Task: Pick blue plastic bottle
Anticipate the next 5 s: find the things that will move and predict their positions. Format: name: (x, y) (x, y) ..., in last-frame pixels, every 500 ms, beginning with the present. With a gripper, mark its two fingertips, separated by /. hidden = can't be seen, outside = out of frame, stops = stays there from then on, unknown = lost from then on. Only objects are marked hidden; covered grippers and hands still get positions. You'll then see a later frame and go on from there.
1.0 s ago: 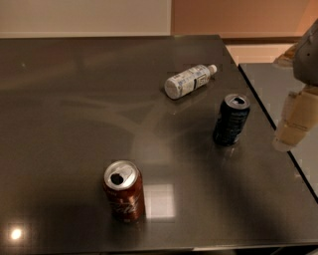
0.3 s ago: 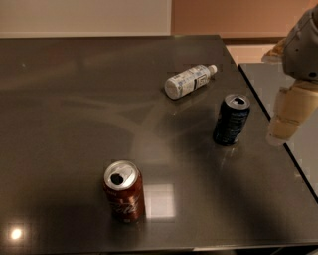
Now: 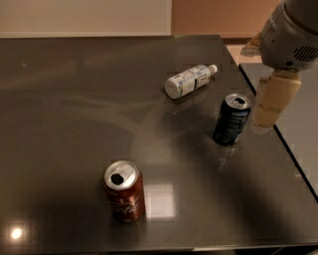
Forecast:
robot gripper: (259, 131)/(242, 53) (229, 111)/(213, 41) (202, 93)/(192, 29) (193, 83)/(187, 23) (197, 81)/(192, 24) (201, 81)/(197, 27) (202, 82)/(198, 28) (203, 82)/(194, 30) (205, 82)/(190, 33) (203, 86)/(183, 42) (206, 88)/(184, 49)

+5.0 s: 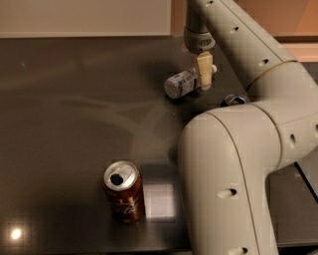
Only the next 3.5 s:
plastic bottle with white and blue label: (189, 81) (189, 81) (189, 81) (189, 84) (188, 85) (186, 77) (181, 65) (176, 57)
robot gripper: (206, 88)/(184, 49) (211, 91)/(189, 54) (213, 95)/(195, 66) (208, 93)/(200, 76) (207, 94)/(199, 77) (207, 88)/(198, 69) (203, 77)/(194, 58) (200, 69)/(190, 50)

